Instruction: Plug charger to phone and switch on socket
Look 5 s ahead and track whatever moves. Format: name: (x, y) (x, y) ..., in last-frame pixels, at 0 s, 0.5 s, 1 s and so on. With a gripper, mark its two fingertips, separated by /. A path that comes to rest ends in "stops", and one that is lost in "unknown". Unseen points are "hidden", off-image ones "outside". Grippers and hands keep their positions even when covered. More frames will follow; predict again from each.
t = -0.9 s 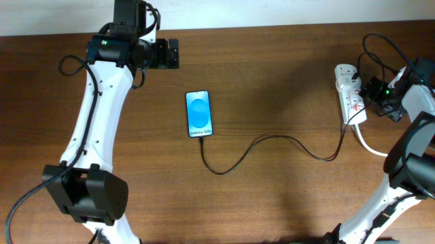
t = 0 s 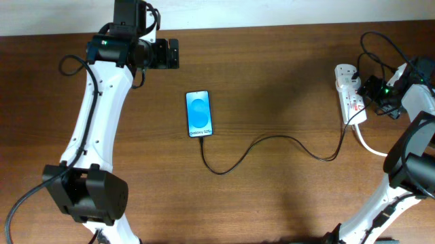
robot's left gripper: (141, 56)/(175, 56) (141, 56)/(175, 56) (141, 56)/(175, 56) (141, 56)/(175, 56) (141, 56)/(175, 55) (141, 56)/(175, 55) (141, 56)/(175, 56) (141, 56)/(175, 56) (141, 56)/(175, 56) (141, 56)/(175, 56) (128, 68)/(168, 72)
robot's right gripper: (358, 90)/(381, 106) (357, 91)/(380, 107) (356, 92)/(378, 109) (414, 85)/(429, 115) (389, 90)/(420, 104) (358, 139)/(396, 151) (303, 137)/(338, 123) (305, 145)/(341, 141) (313, 146)/(350, 145) stops

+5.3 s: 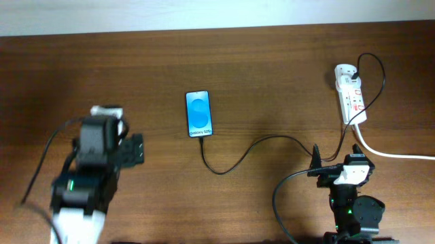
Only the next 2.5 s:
robot's left gripper: (93, 143)/(133, 141) (94, 146)/(135, 145) (105, 154)/(143, 156) stops

